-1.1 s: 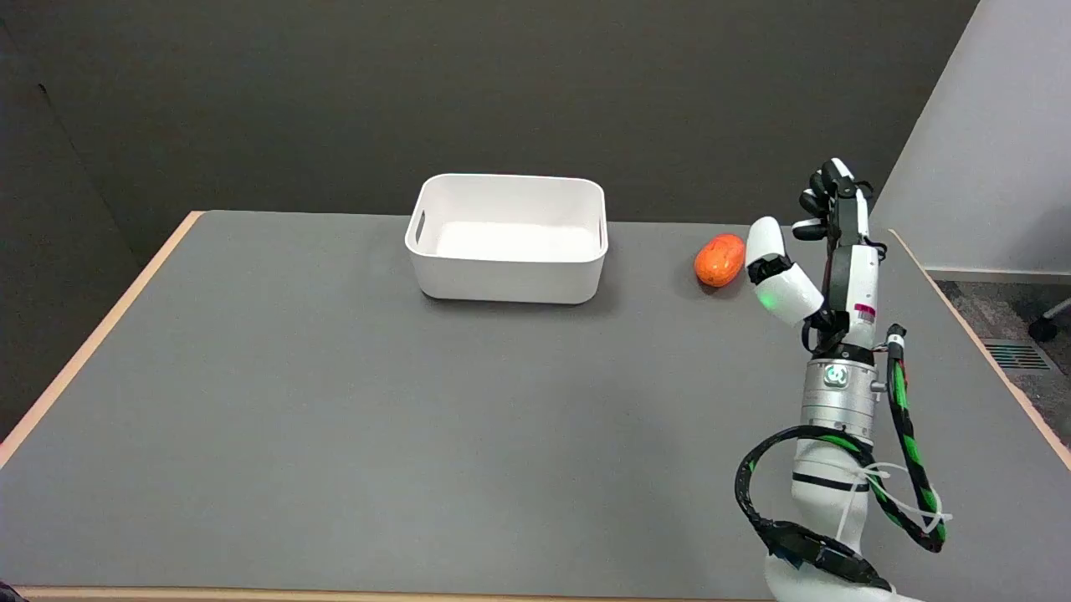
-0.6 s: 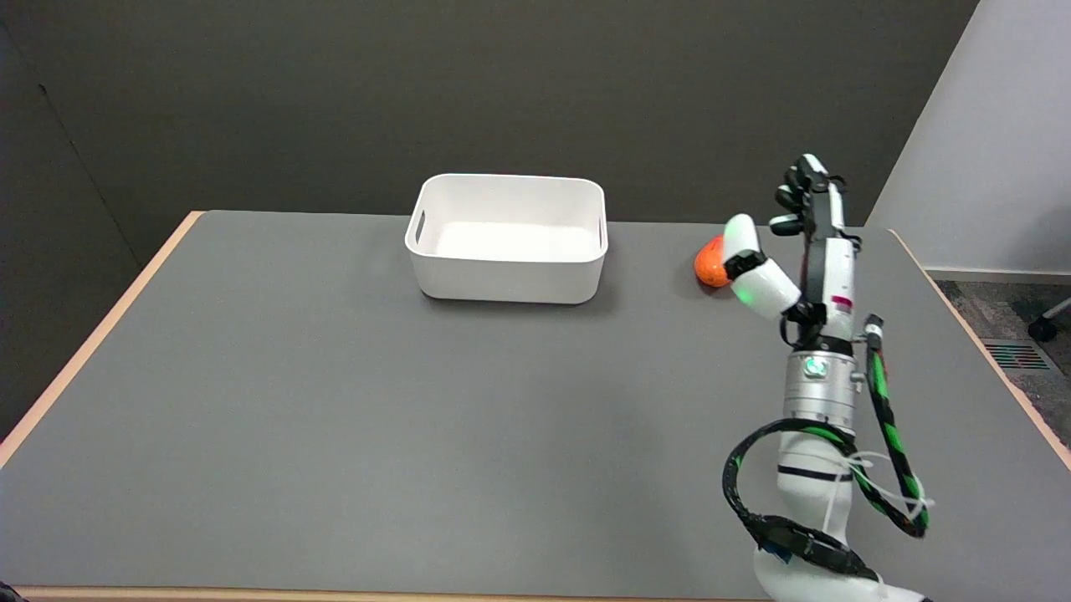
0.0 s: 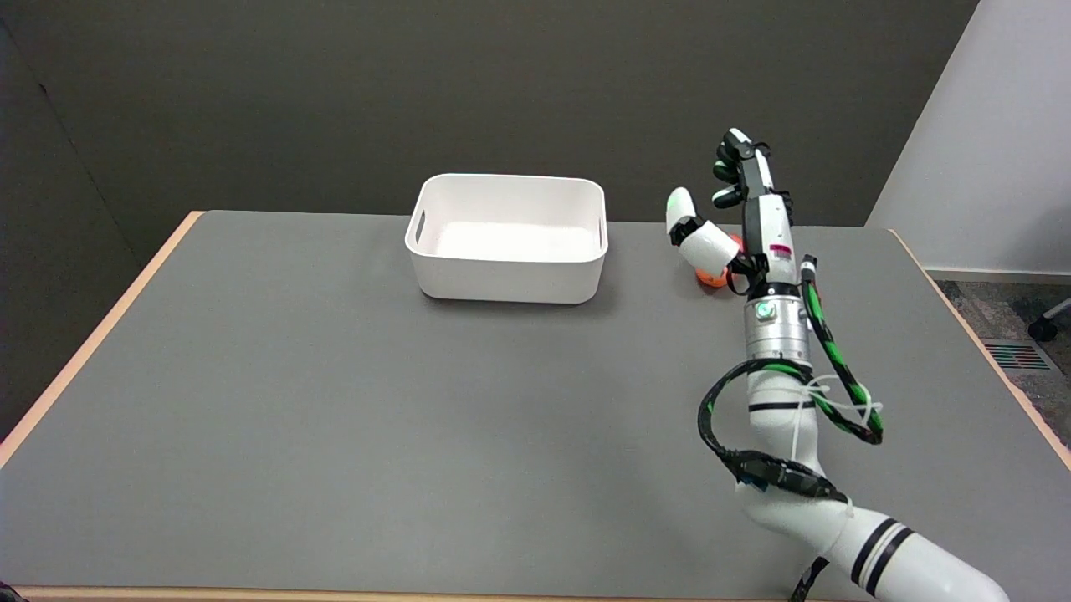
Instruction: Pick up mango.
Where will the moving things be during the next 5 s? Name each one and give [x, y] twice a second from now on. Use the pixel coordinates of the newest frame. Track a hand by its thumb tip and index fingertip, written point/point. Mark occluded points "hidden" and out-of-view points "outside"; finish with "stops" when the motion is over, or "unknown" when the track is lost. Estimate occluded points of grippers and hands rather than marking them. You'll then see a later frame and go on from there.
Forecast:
five-fingered robot hand: [679, 191]/[731, 130] [664, 180]/[717, 123] [643, 168]/[700, 109] [664, 166]/[730, 110] [701, 191]/[778, 154] [703, 209]/[788, 203] [675, 212]/[763, 232] [645, 197]/[738, 217] [647, 202]/[744, 218] [653, 198]/[751, 212] [656, 197]/[750, 211]

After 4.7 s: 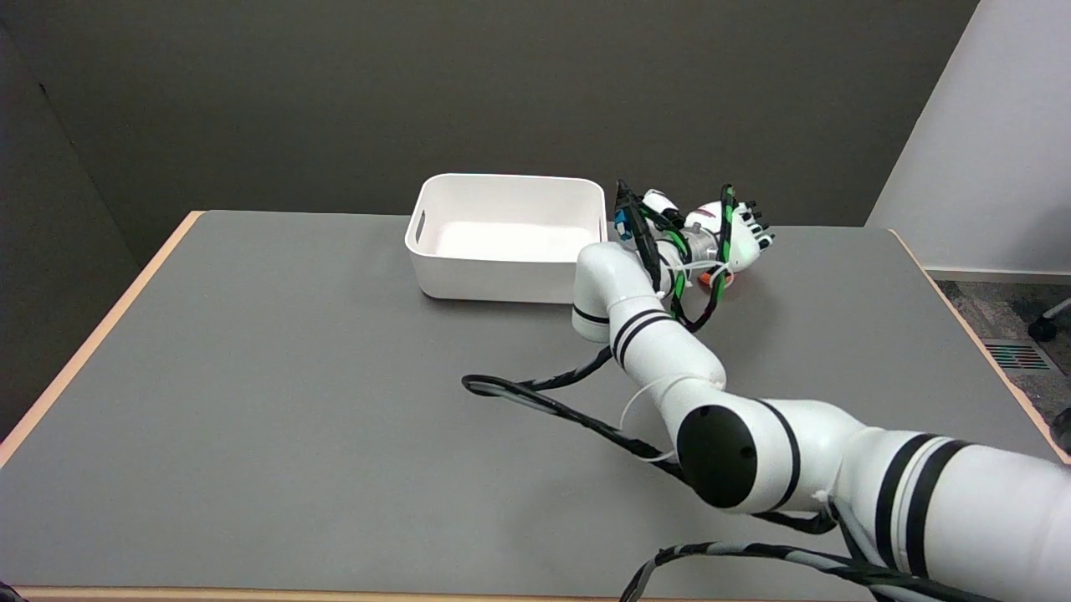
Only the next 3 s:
orange mango: [720, 261] [720, 261] hidden hidden [699, 256] [692, 235] [684, 214]
five-fingered robot hand: [651, 192]/[748, 206] [659, 201]/[751, 214] [673, 211]/[765, 227] [684, 236]/[738, 239] [688, 247]/[726, 244] [677, 238]/[718, 226] [666, 229]/[710, 207]

